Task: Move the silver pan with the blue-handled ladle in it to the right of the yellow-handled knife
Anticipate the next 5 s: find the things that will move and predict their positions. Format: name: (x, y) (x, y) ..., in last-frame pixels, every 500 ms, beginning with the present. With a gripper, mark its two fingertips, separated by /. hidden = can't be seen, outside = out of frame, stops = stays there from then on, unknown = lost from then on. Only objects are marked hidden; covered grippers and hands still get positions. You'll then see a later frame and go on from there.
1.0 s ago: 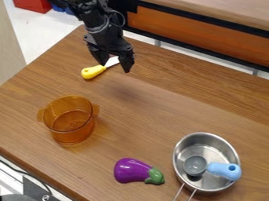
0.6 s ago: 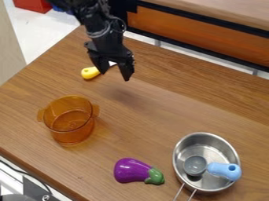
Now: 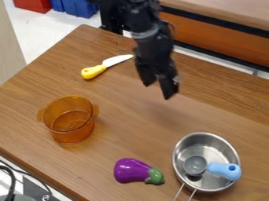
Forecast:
silver pan: (206, 164) (206, 164) (206, 164) (206, 164) (207, 165) (209, 154) (190, 129) (171, 105) (151, 80) (149, 80) (147, 80)
blue-handled ladle: (211, 168) (211, 168) (211, 168) (211, 168) (213, 169) (215, 154) (196, 129) (176, 103) (156, 78) (154, 76) (152, 75)
black robot gripper: (147, 86)/(167, 99) (179, 106)/(198, 124) (183, 123)/(198, 144) (186, 134)/(202, 154) (190, 143)/(197, 152) (184, 137)/(188, 142) (165, 117)/(170, 122) (147, 97)/(151, 101) (128, 77)/(132, 81) (122, 73)/(134, 78) (116, 70)/(137, 76)

